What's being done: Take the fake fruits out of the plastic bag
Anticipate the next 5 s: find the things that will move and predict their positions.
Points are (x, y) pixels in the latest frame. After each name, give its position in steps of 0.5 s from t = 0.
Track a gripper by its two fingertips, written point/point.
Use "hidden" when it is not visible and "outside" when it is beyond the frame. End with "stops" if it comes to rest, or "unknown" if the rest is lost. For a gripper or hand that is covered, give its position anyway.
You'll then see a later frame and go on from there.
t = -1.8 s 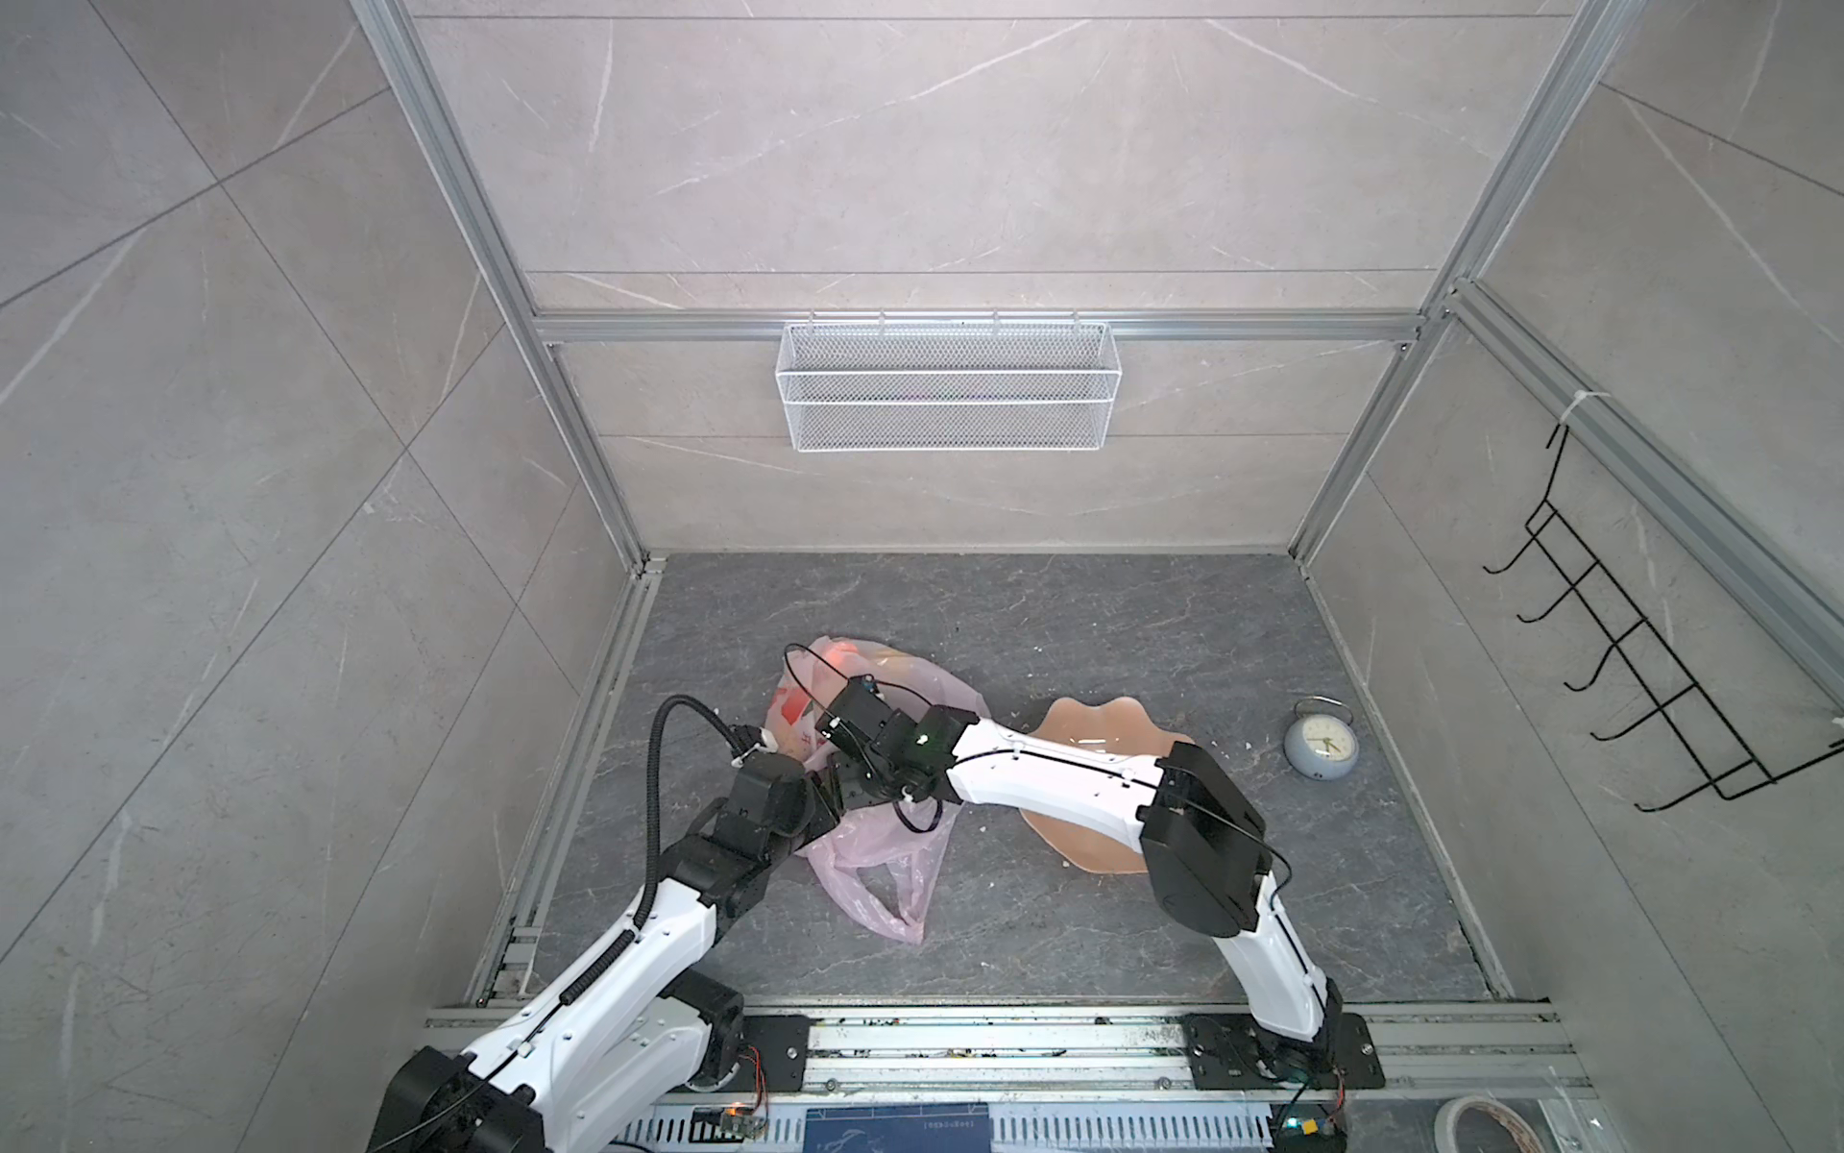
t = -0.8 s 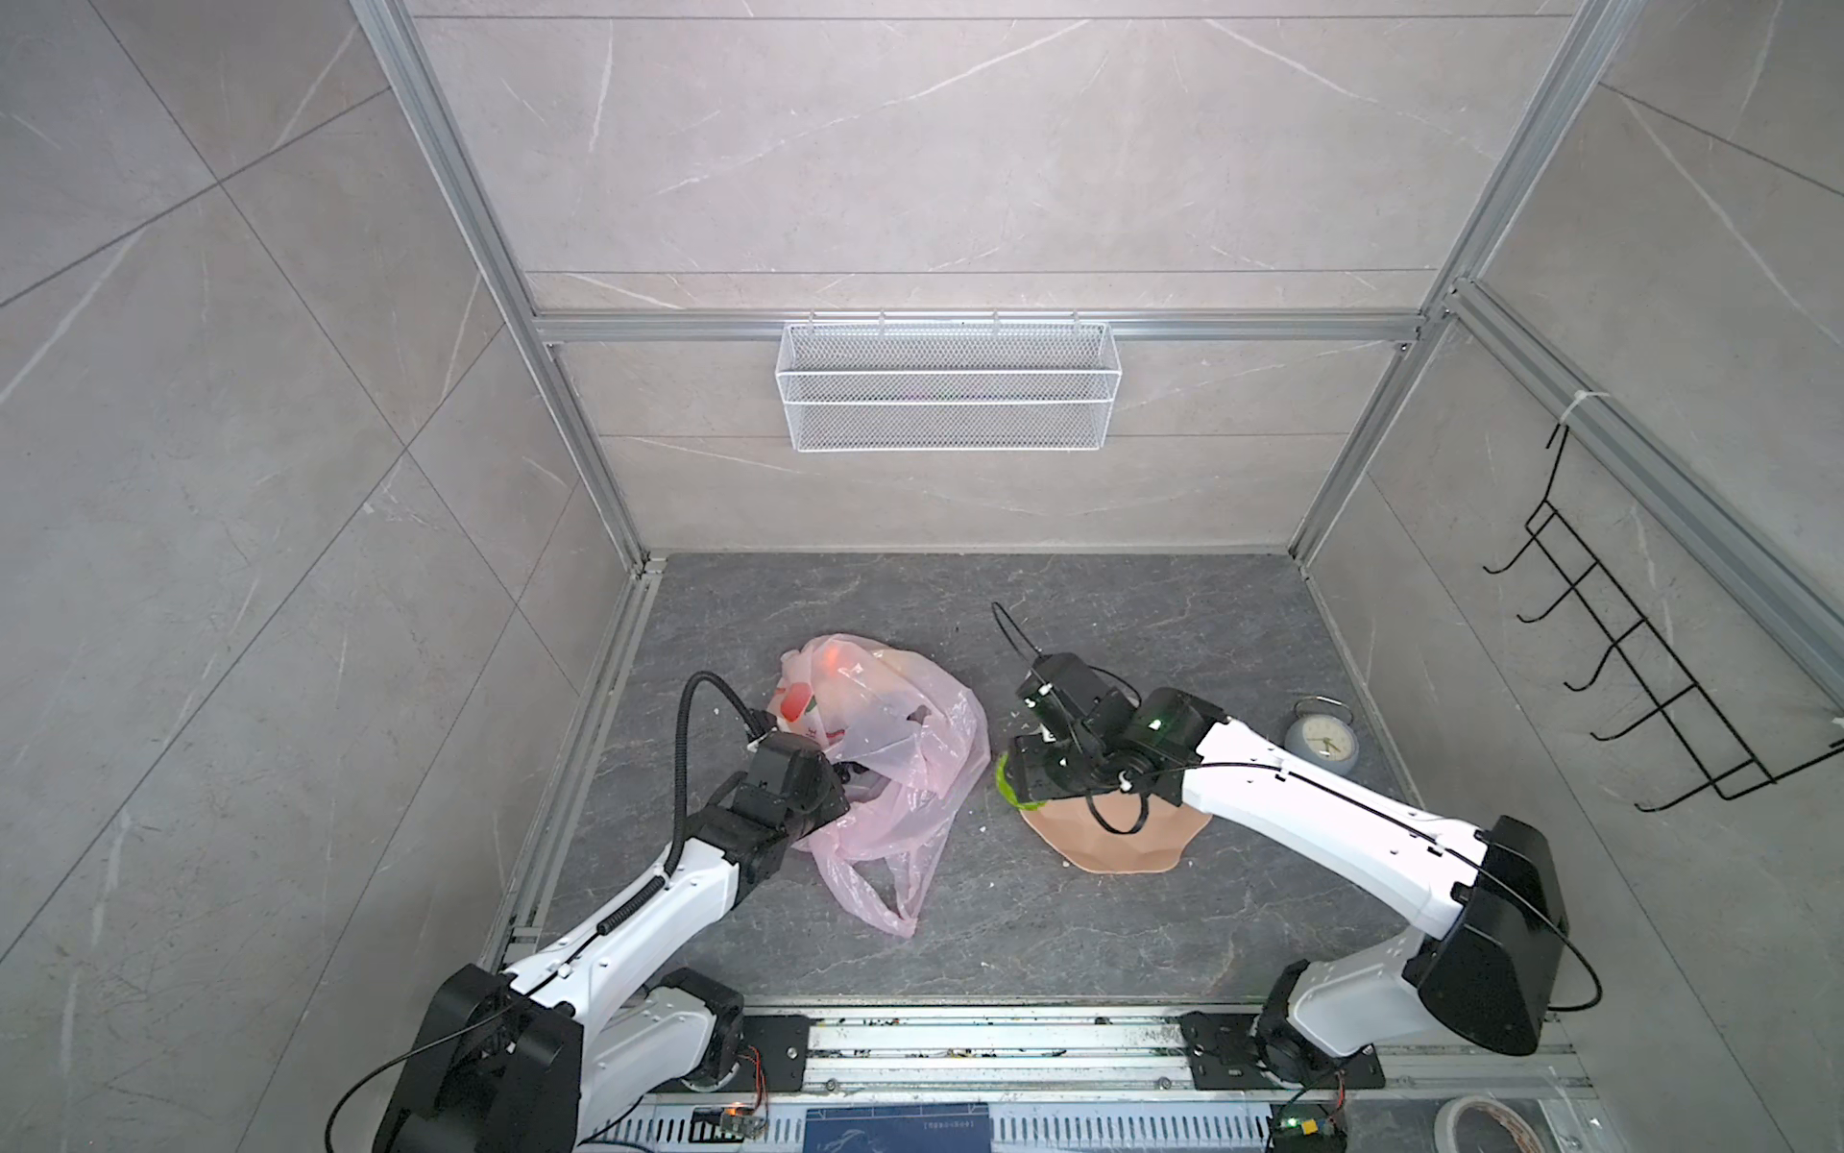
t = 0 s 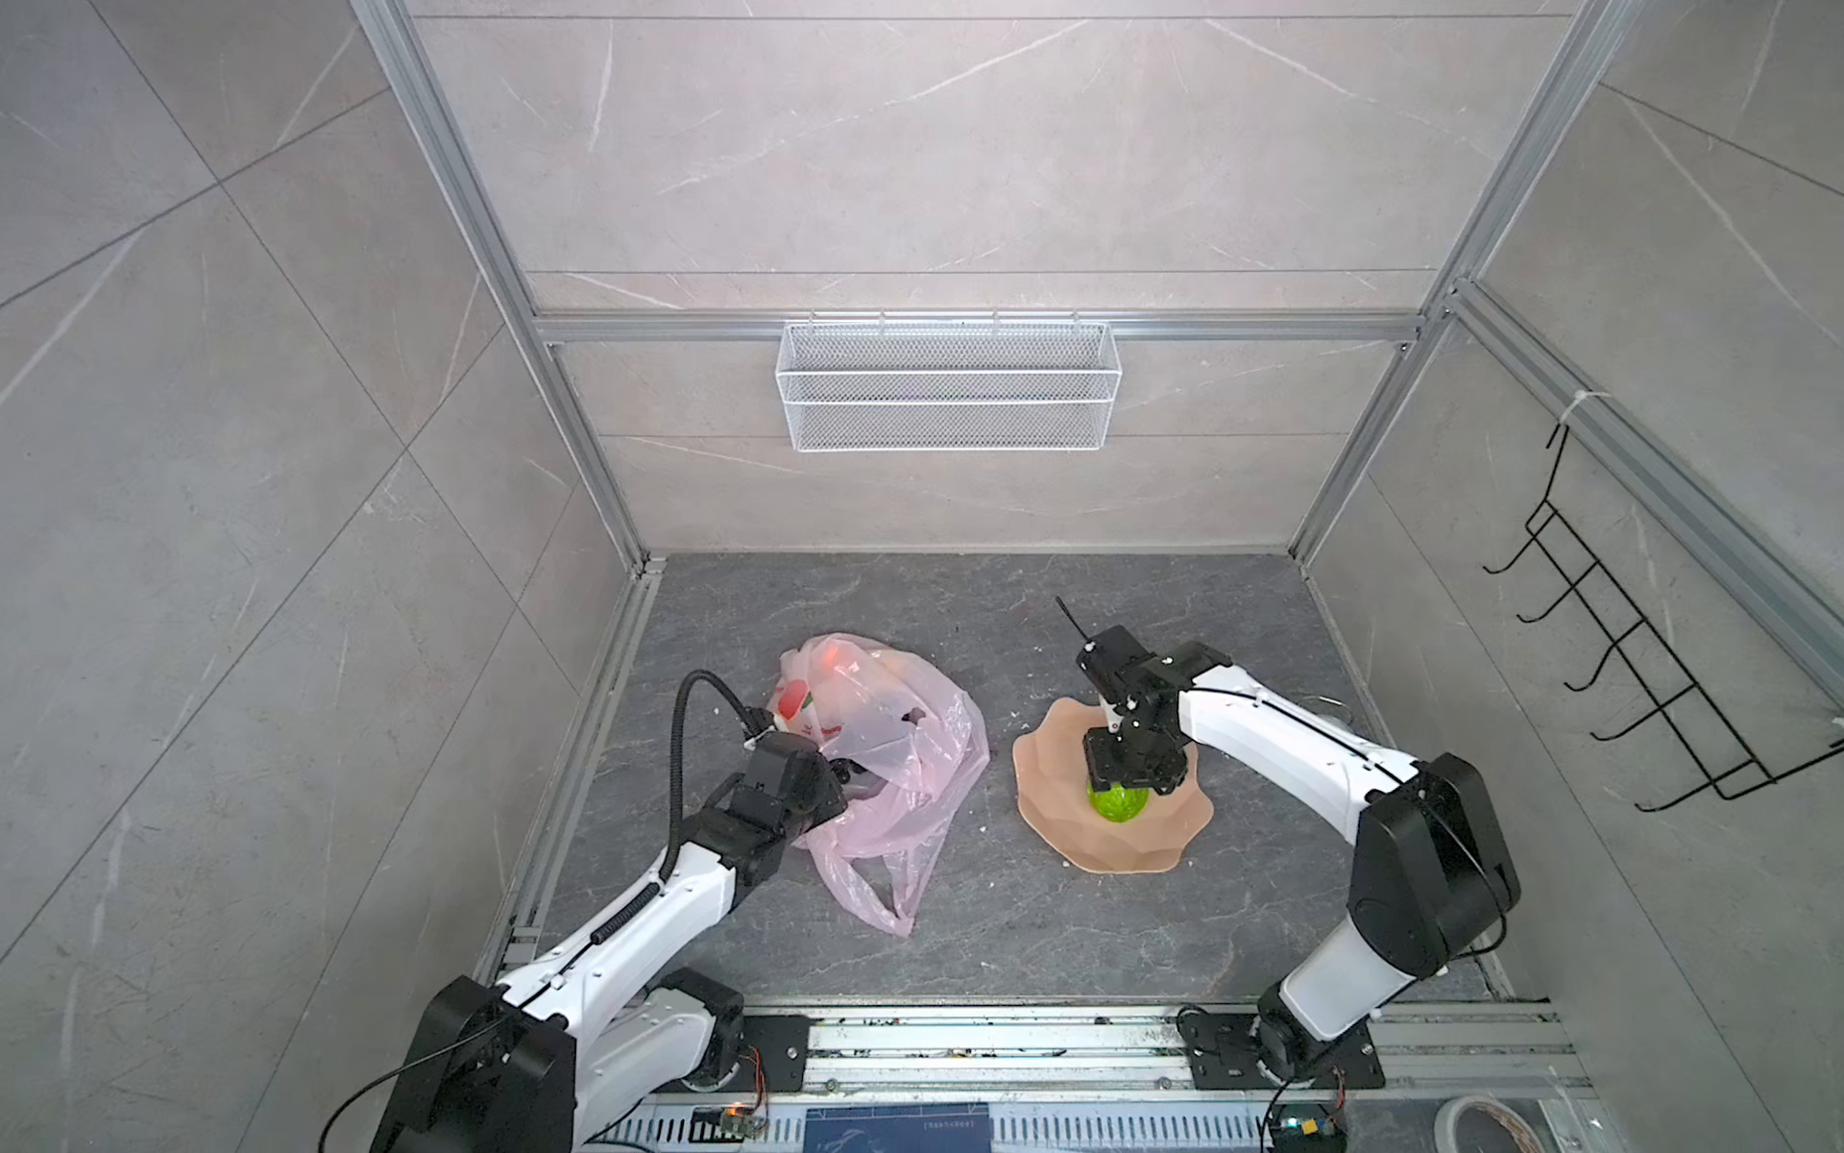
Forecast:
right gripper: (1095, 784)/(1150, 790) (1093, 784)/(1150, 790) (1089, 781)/(1157, 786) (1011, 783)/(1063, 803) (908, 789)/(929, 828) (846, 748)/(863, 787) (843, 716)/(863, 752) (849, 696)/(871, 730) (855, 676)/(880, 708) stops

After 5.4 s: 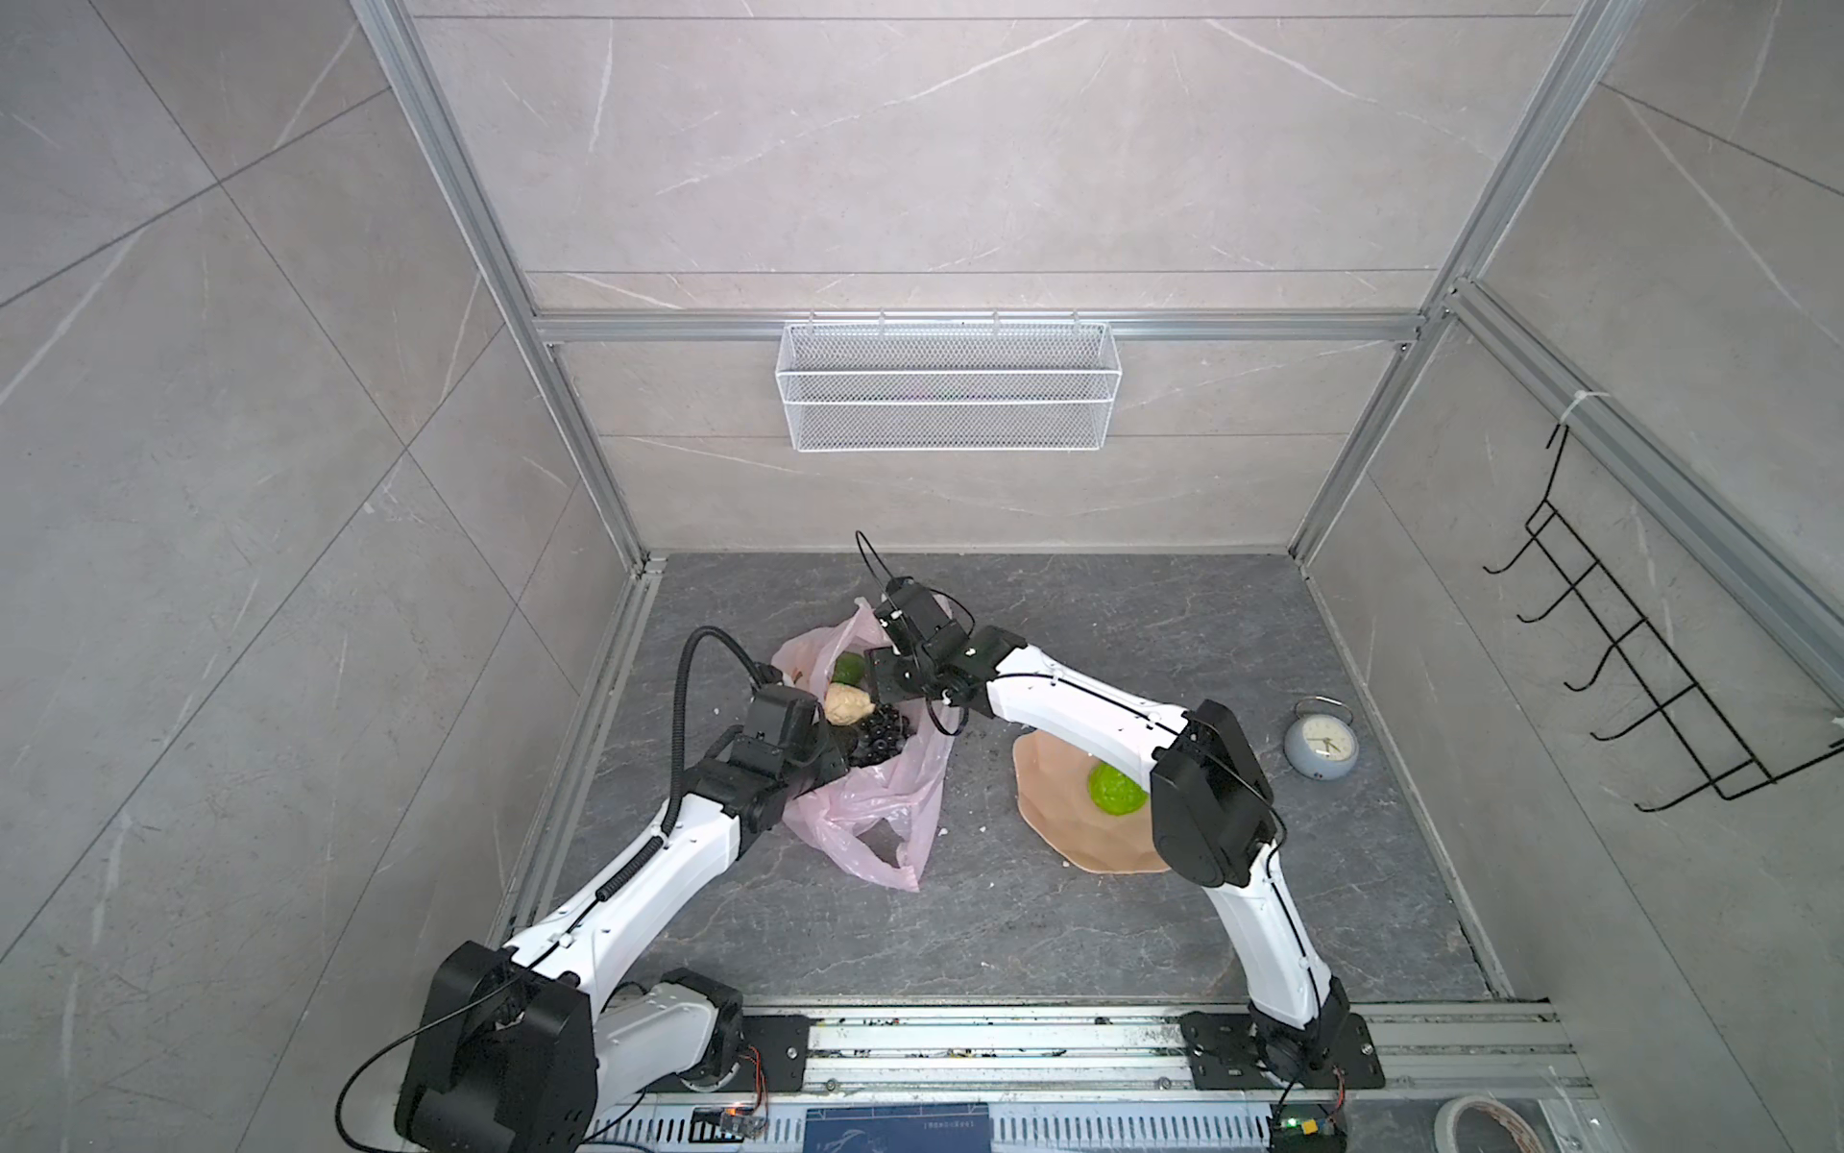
yellow fake lemon: hidden (896, 703) (966, 720) (1032, 765) (1098, 818) (1117, 830) (1107, 814) stops
right gripper: (870, 663)/(888, 700) (890, 692)/(899, 738) (962, 701)/(969, 755) (1025, 742)/(1031, 793) (1085, 791)/(1091, 836) (1101, 801)/(1106, 843) (1088, 785)/(1094, 826) (1074, 767)/(1080, 809) (1058, 749)/(1066, 793) (1008, 733)/(1018, 778) (908, 721)/(920, 764)

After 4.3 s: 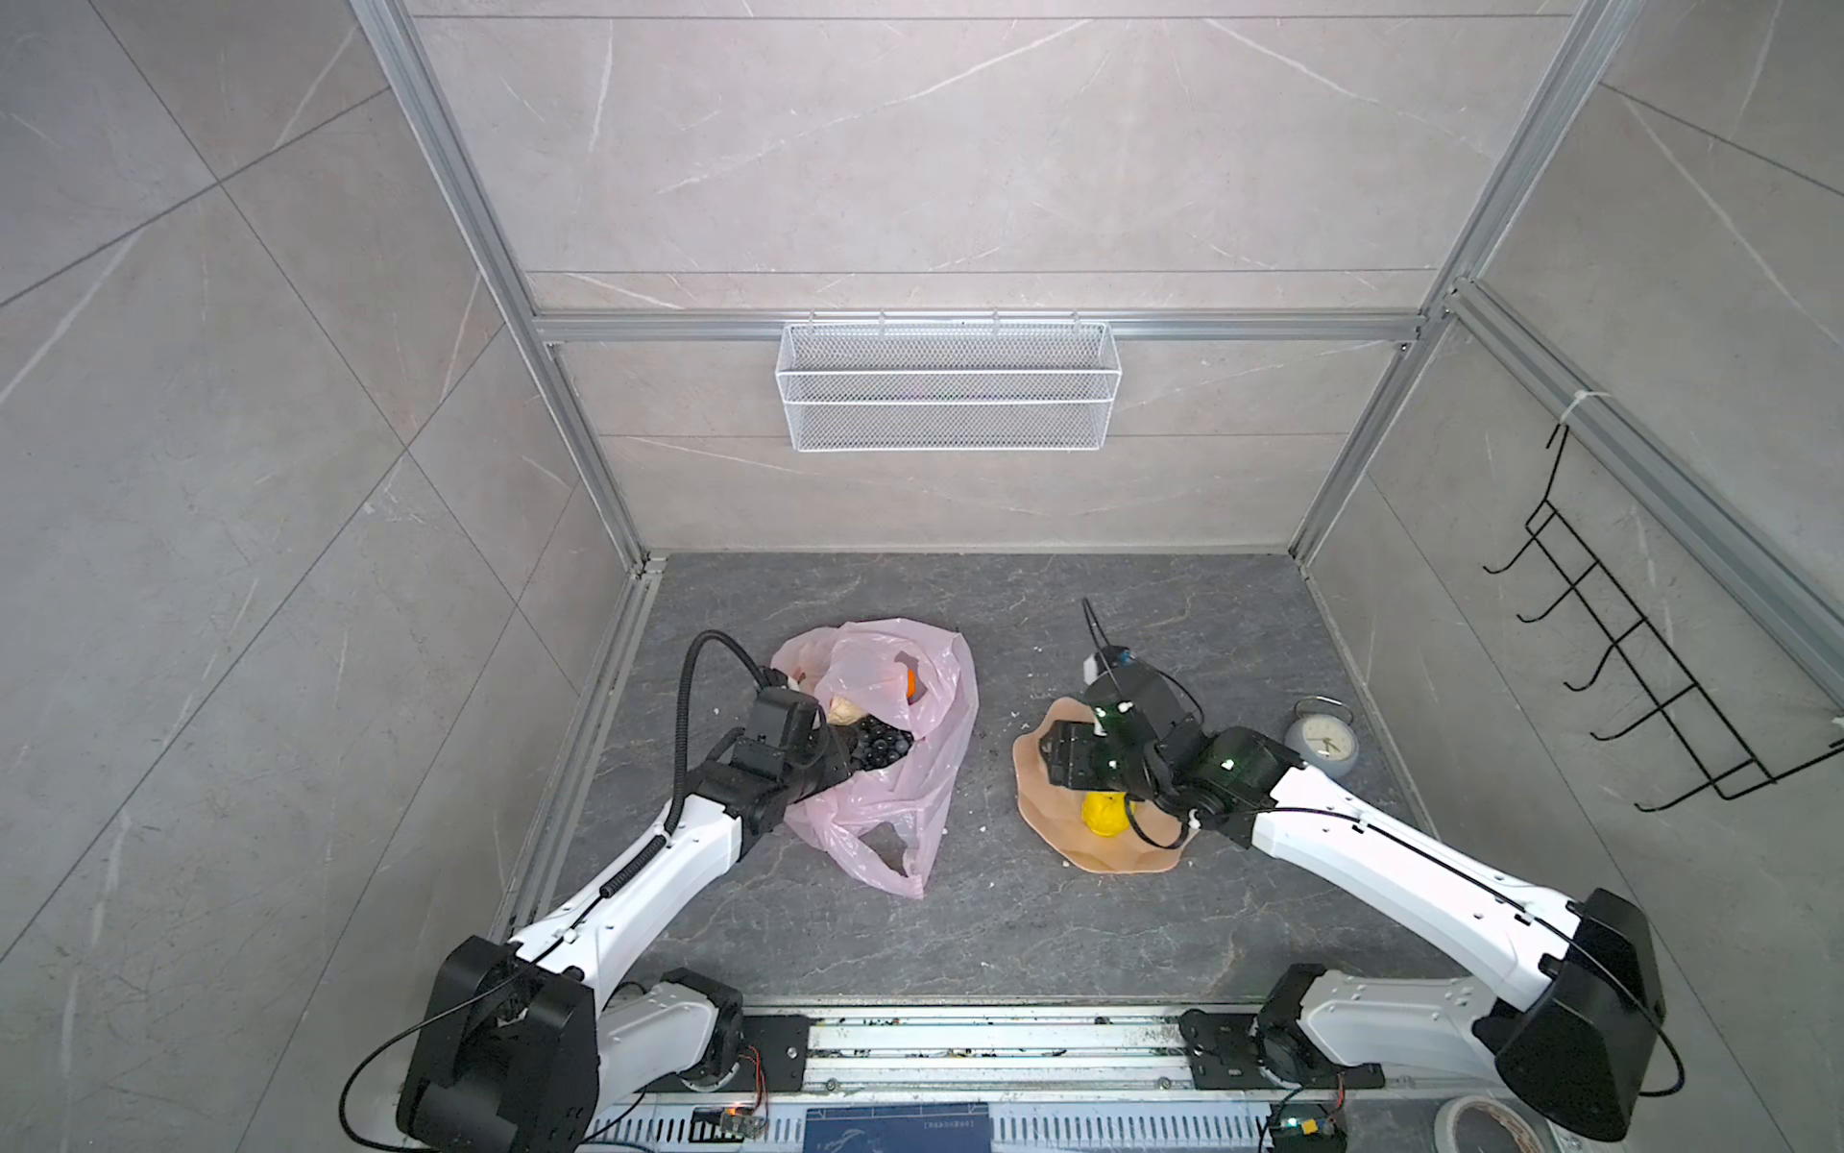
left gripper: (847, 744)/(853, 755) (838, 752)/(844, 763) (829, 759)/(835, 771) (815, 767)/(821, 779) (801, 775)/(807, 787) (804, 775)/(810, 787) stops
right gripper: (1049, 738)/(1057, 784) (948, 726)/(959, 770) (847, 714)/(861, 755) (818, 709)/(837, 745) (807, 706)/(833, 735) (808, 706)/(833, 734) (812, 703)/(835, 730) (819, 693)/(841, 726) (885, 727)/(906, 766) (968, 756)/(996, 787) (1074, 779)/(1125, 782)

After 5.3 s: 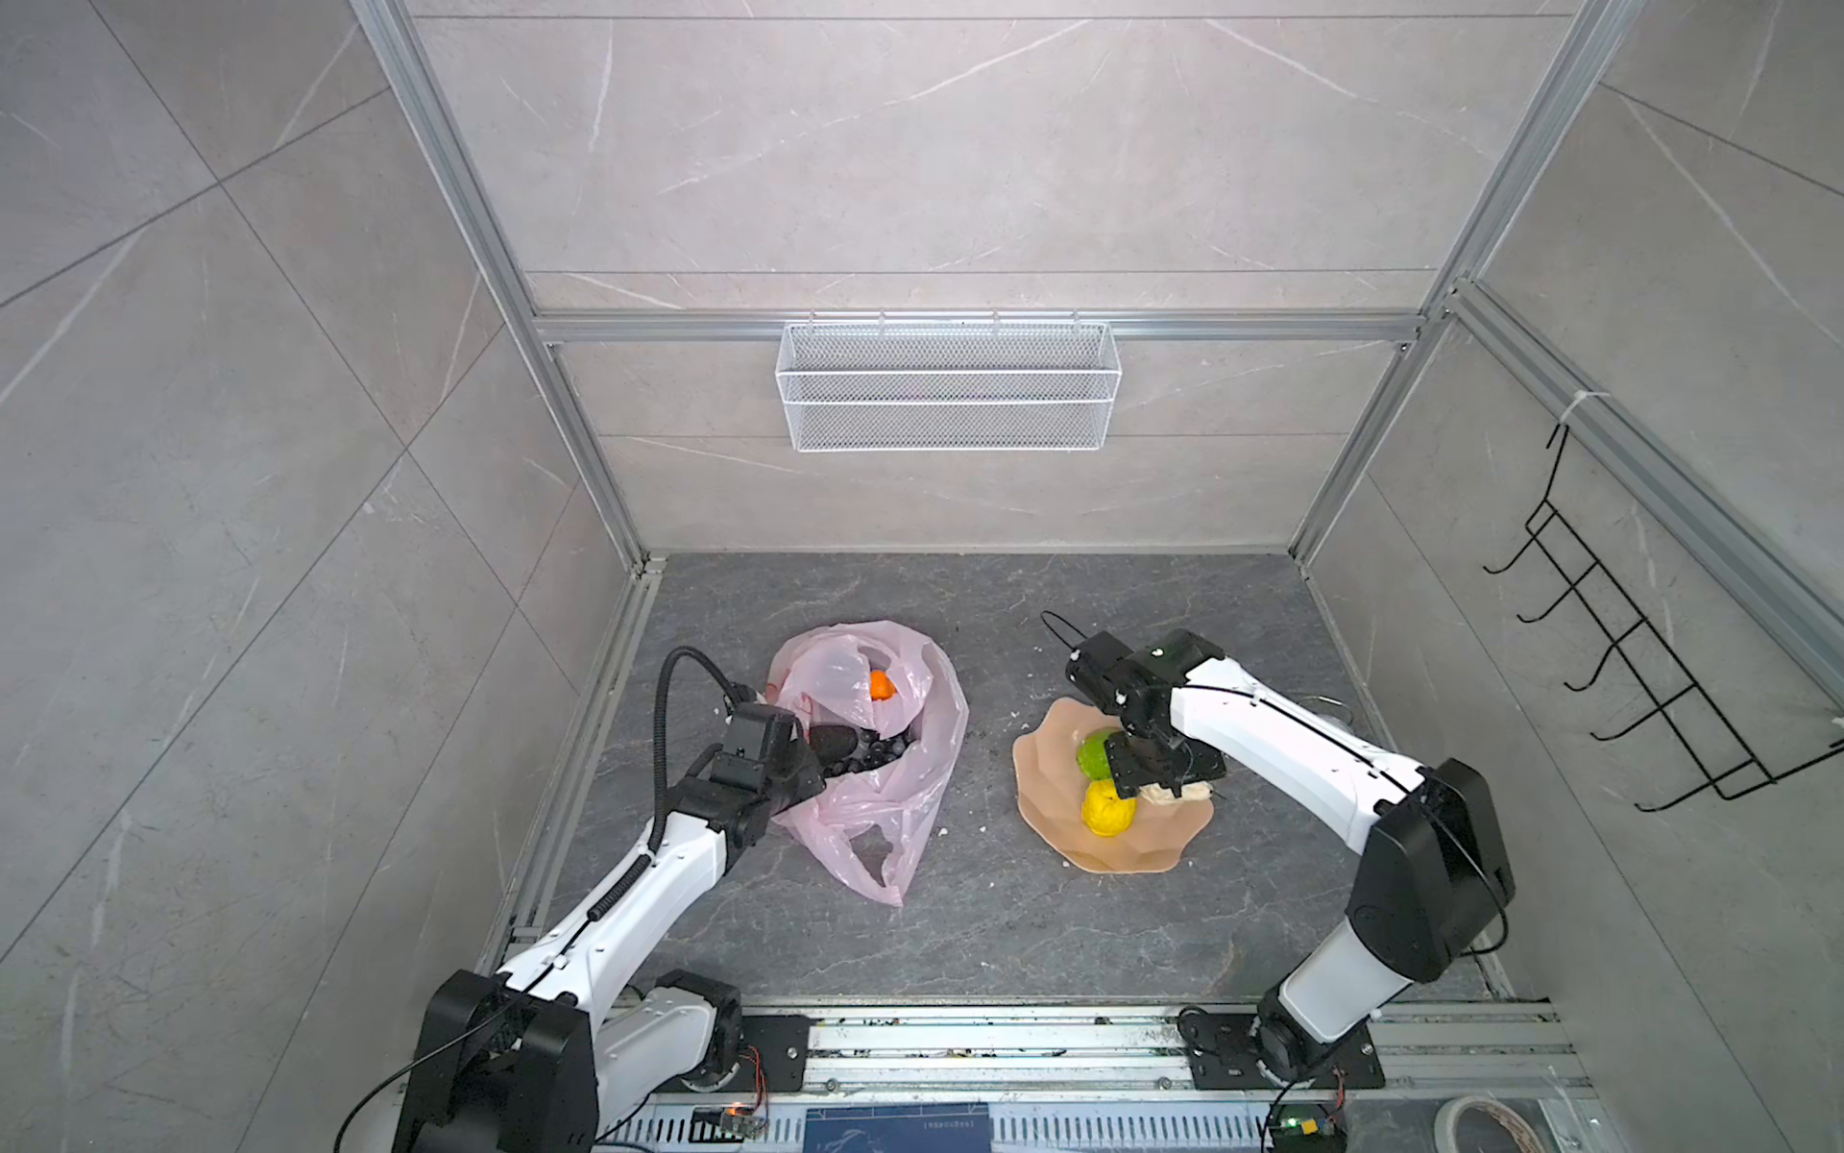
beige fake fruit: (1173, 790) (1175, 801) (1173, 802) (1162, 799) (1146, 793) (1135, 784) hidden (1144, 773) hidden hidden hidden
left gripper: (815, 767)/(821, 778) (815, 767)/(821, 778) (815, 767)/(821, 778) (815, 767)/(821, 778) (816, 767)/(822, 778) (818, 775)/(824, 787) (811, 801)/(817, 813) (793, 801)/(799, 813) (787, 787)/(792, 798) stops
right gripper: (1138, 793)/(1202, 778) (1136, 803)/(1199, 787) (1131, 809)/(1196, 790) (1120, 806)/(1190, 787) (1087, 790)/(1147, 788) (978, 759)/(997, 800) (846, 777)/(871, 818) (837, 800)/(862, 839) (804, 767)/(836, 810) (795, 758)/(824, 796) (798, 738)/(824, 770)

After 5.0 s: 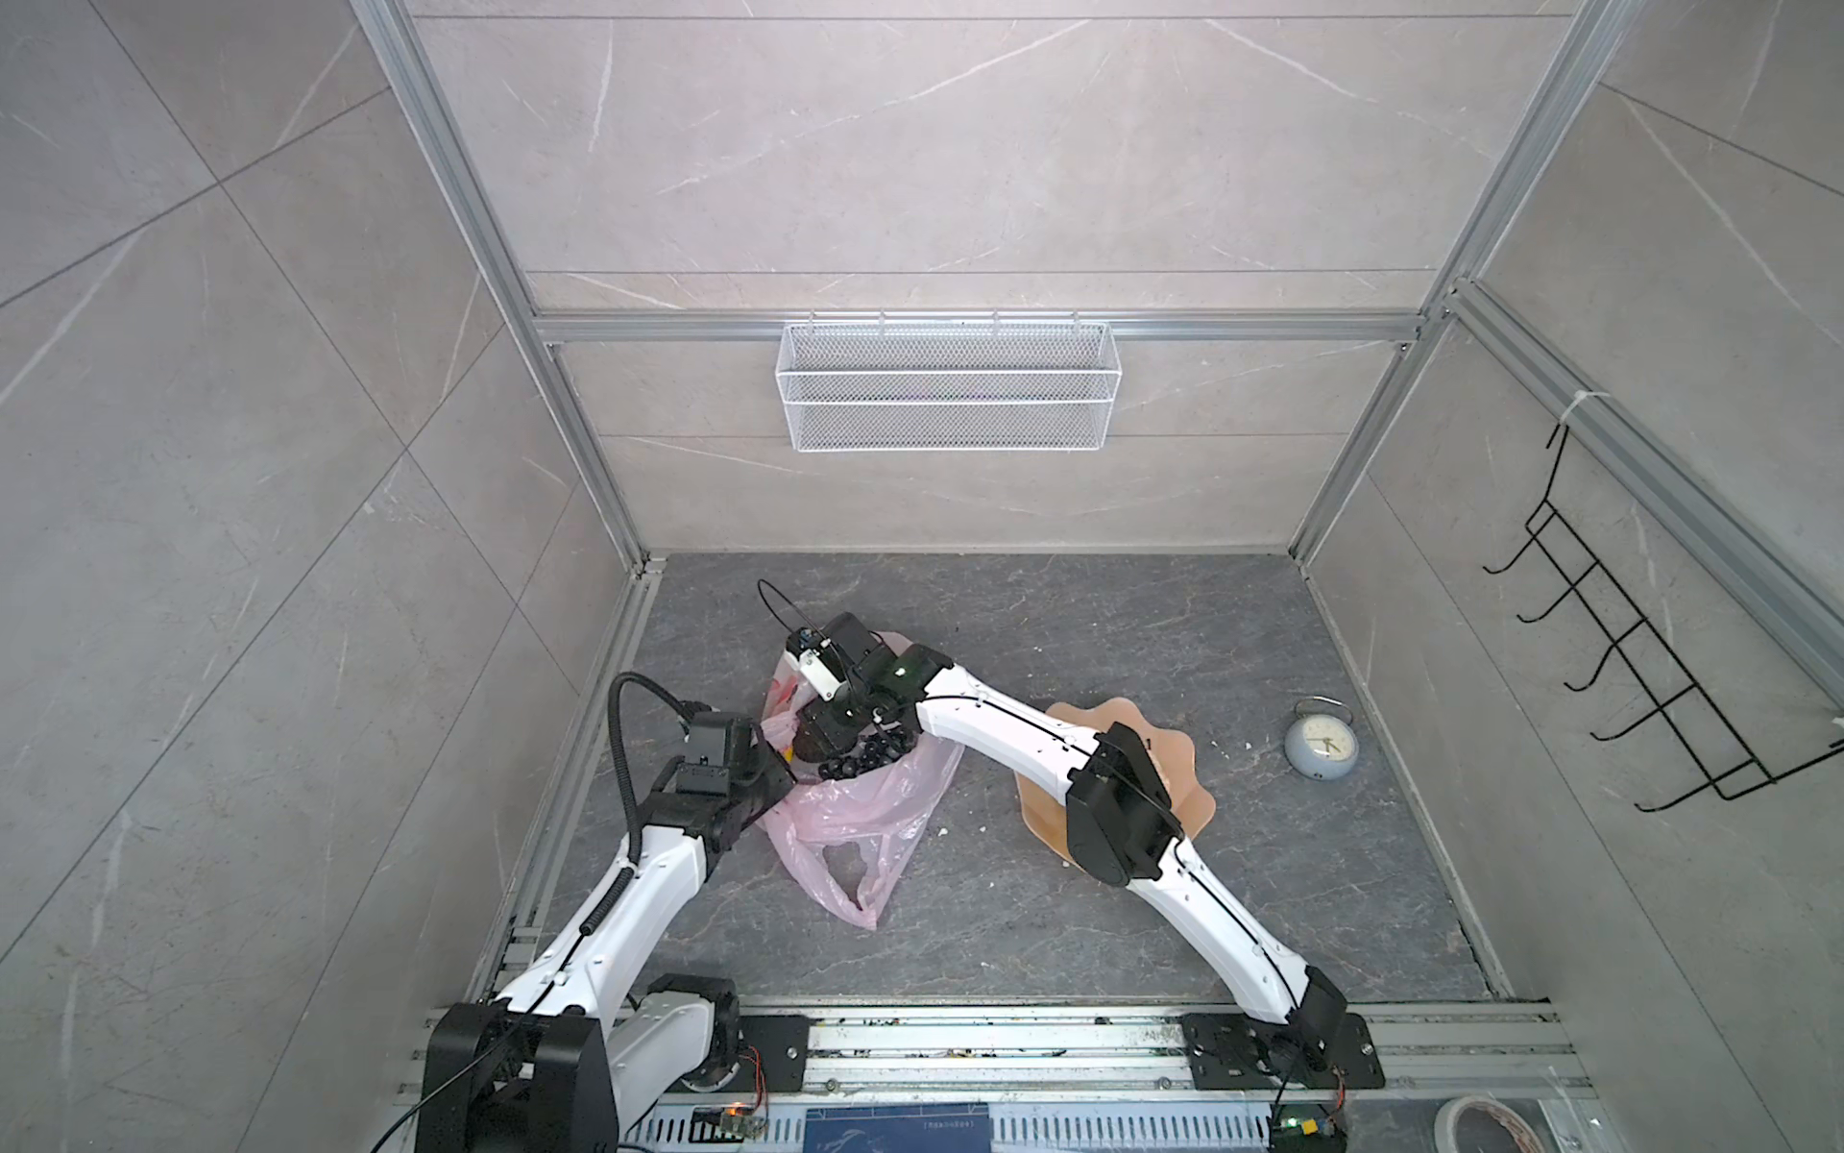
right gripper: (798, 738)/(824, 770) (796, 746)/(821, 777) (793, 752)/(819, 784) (792, 755)/(818, 786) (794, 756)/(821, 788) (796, 757)/(825, 789) (810, 774)/(842, 810) (810, 771)/(844, 810) (798, 775)/(827, 810) (806, 748)/(838, 783) (817, 760)/(847, 800)

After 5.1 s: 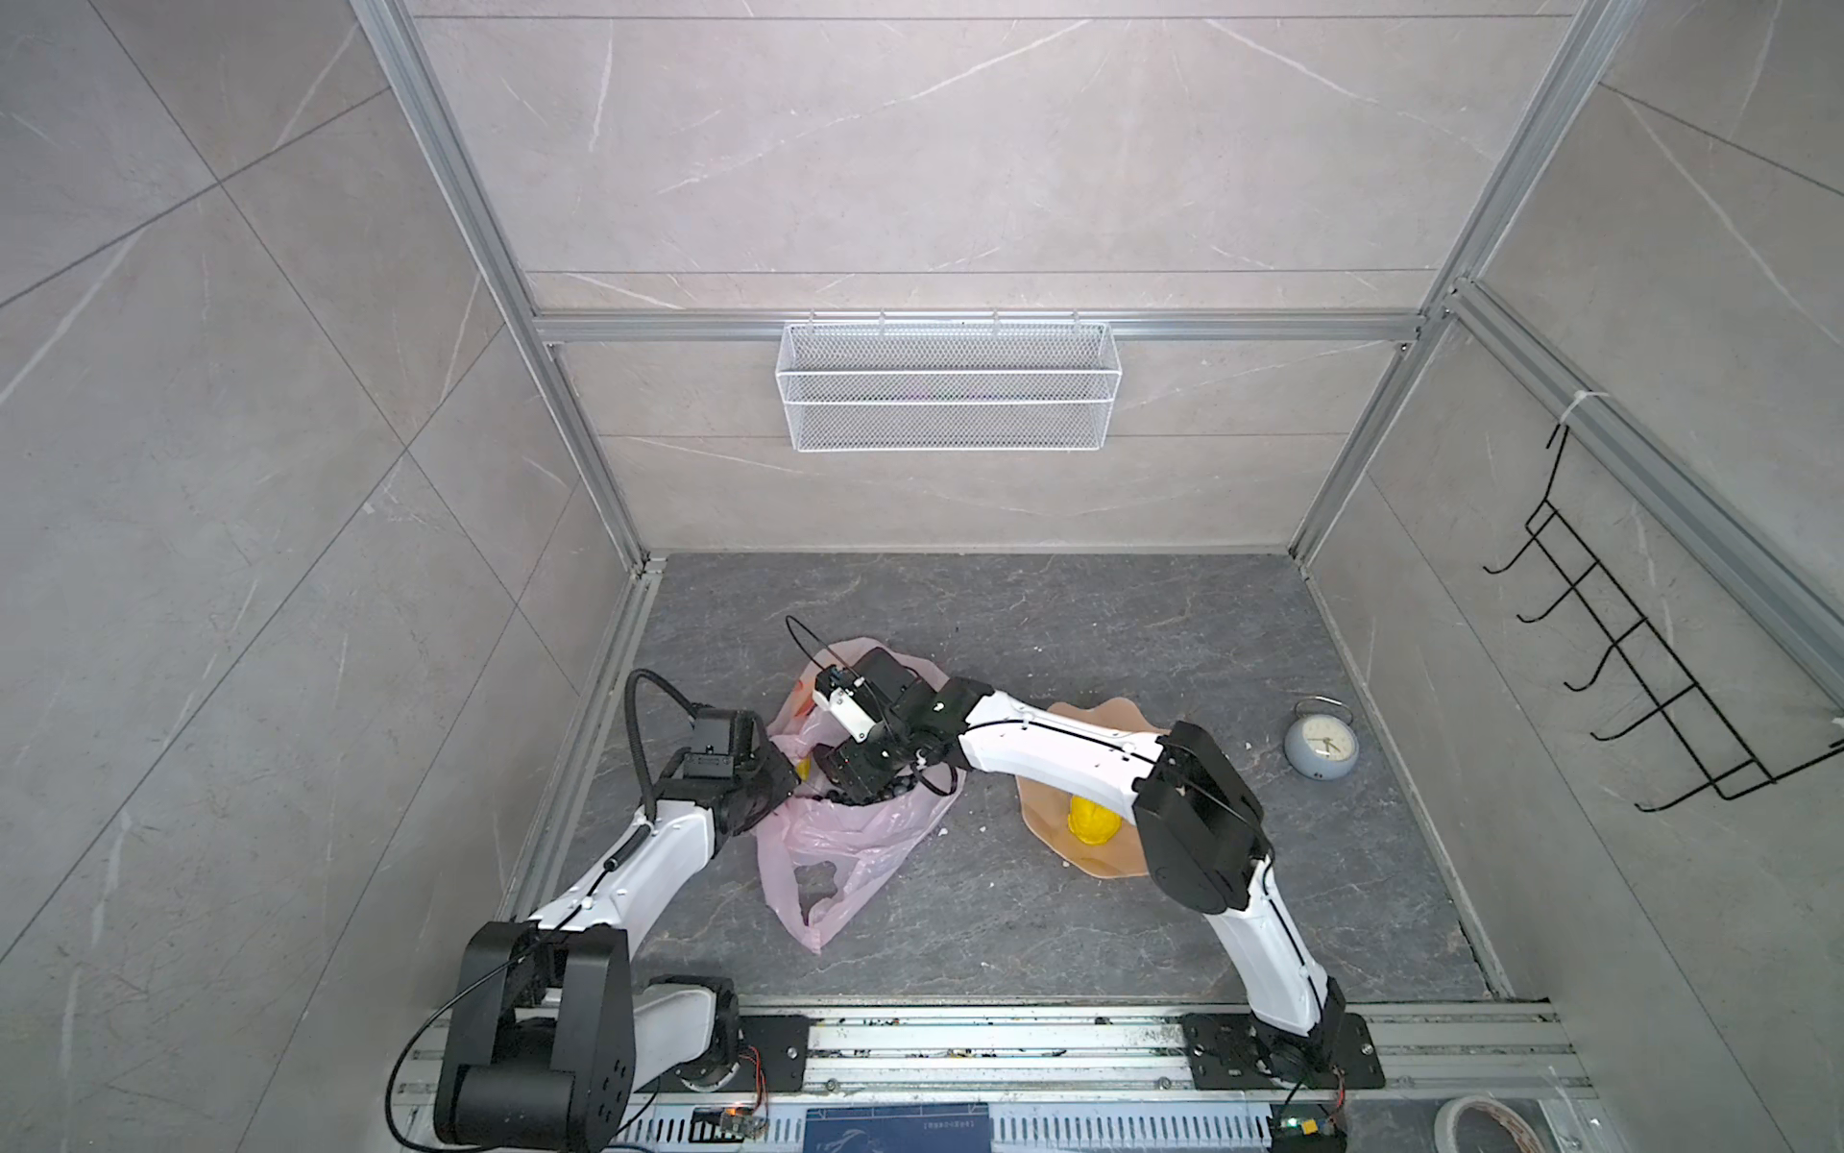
dark fake avocado: hidden hidden hidden hidden hidden hidden (897, 785) (982, 783) (1044, 775) stops
right gripper: (818, 761)/(847, 801) (821, 759)/(851, 798) (823, 756)/(854, 794) (825, 755)/(857, 792) (826, 755)/(858, 790) (841, 766)/(874, 806) (884, 781)/(921, 830) (970, 779)/(1002, 829) (1030, 765)/(1049, 809) stops

